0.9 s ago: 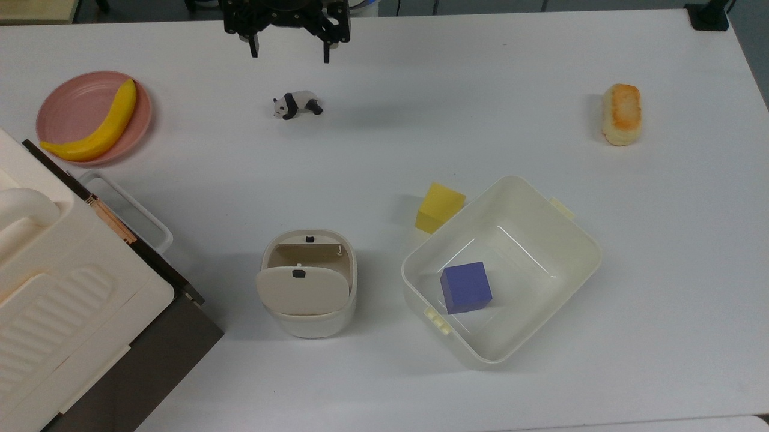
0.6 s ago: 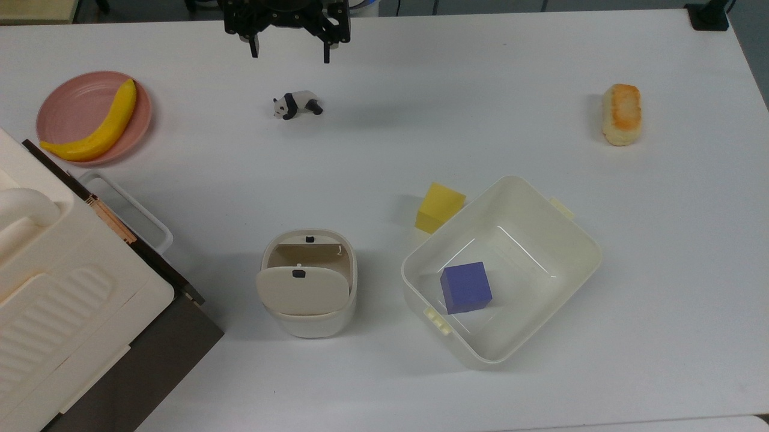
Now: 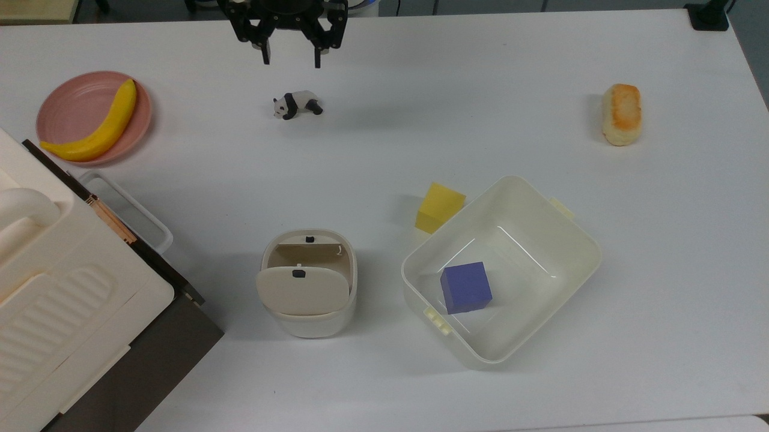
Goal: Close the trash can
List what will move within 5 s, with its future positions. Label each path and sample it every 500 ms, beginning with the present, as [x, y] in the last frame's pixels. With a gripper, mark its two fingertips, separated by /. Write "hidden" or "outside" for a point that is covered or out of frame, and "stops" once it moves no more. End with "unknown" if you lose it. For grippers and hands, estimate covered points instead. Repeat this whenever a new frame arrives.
gripper: [271, 61]/[317, 64] [296, 66]/[296, 66] [304, 104]/[305, 104] [291, 196]/[292, 196] [282, 251]/[283, 251] [296, 289]/[297, 289] [297, 275]/[298, 275] [304, 258]/[304, 258] [303, 235]/[304, 235] [306, 114]/[307, 114] [310, 69]/[320, 68]

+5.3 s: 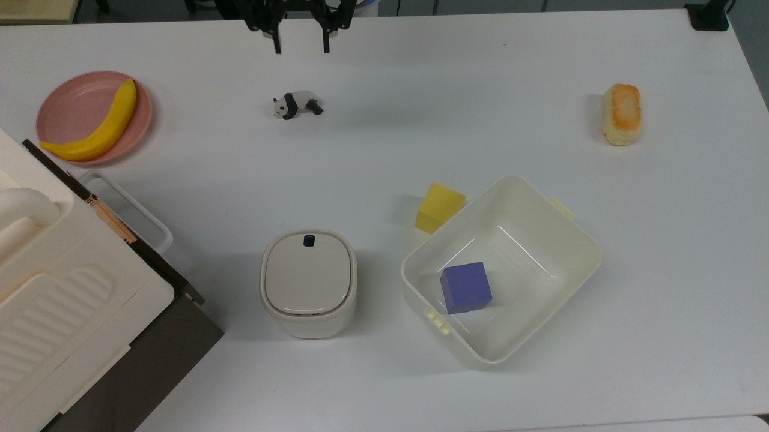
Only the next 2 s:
gripper: [282, 50]/[325, 49] [265, 43]/[332, 43] [265, 42]/[332, 44] [263, 42]/[330, 44] [254, 41]/[321, 44]

